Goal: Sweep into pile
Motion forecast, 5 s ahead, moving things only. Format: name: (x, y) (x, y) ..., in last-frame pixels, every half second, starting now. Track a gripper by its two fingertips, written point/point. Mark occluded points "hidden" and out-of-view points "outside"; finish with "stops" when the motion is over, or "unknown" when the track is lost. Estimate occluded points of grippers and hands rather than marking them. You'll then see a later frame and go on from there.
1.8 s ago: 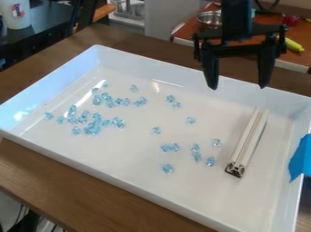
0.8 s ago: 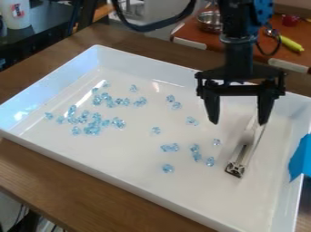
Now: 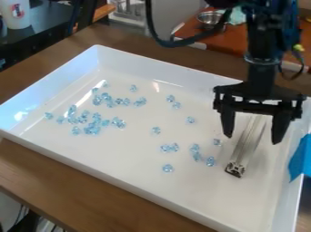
aluminum extrusion bar: (248, 142) (241, 141) (204, 133) (167, 126) (85, 115) (34, 71) (102, 79) (183, 109) (219, 150) (169, 138) (128, 125)
blue crystal beads: (123, 120) (122, 119) (117, 118) (111, 117) (70, 113) (51, 113) stops
black robot gripper: (229, 137)/(275, 144) (231, 138)/(255, 141) (194, 129)/(216, 132) (157, 120)/(177, 122) (72, 109)/(92, 109) (23, 67)/(41, 65) (92, 76)/(111, 73) (171, 106)/(192, 102) (207, 148)/(229, 145) (156, 136)/(176, 133) (116, 123)/(133, 120)

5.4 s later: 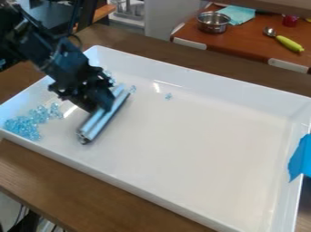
aluminum extrusion bar: (105, 113) (63, 111) (71, 103) (113, 98) (147, 103) (172, 106) (145, 93) (129, 82) (114, 82) (89, 96) (83, 102)
blue crystal beads: (49, 113) (46, 115) (45, 116) (46, 116) (46, 116) (46, 116) (46, 114) (47, 113) (45, 113) (41, 117) (36, 122)
black robot gripper: (95, 113)/(109, 109) (53, 110)/(67, 107) (61, 103)/(76, 99) (102, 97)/(120, 93) (136, 102)/(155, 99) (162, 105)/(180, 102) (136, 94)/(153, 88) (120, 85)/(135, 76) (105, 86)/(118, 75) (80, 100)/(94, 88) (73, 106)/(90, 94)

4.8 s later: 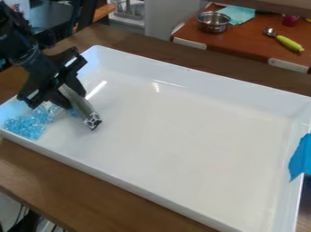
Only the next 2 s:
aluminum extrusion bar: (78, 104) (90, 99) (102, 94) (172, 114) (209, 133)
blue crystal beads: (38, 120) (34, 125) (29, 131) stops
white plastic tray: (166, 134) (164, 138) (162, 142) stops
black robot gripper: (69, 108)/(84, 95) (81, 103)/(98, 92) (93, 99)/(111, 88) (161, 115)/(182, 109) (197, 130)/(219, 128)

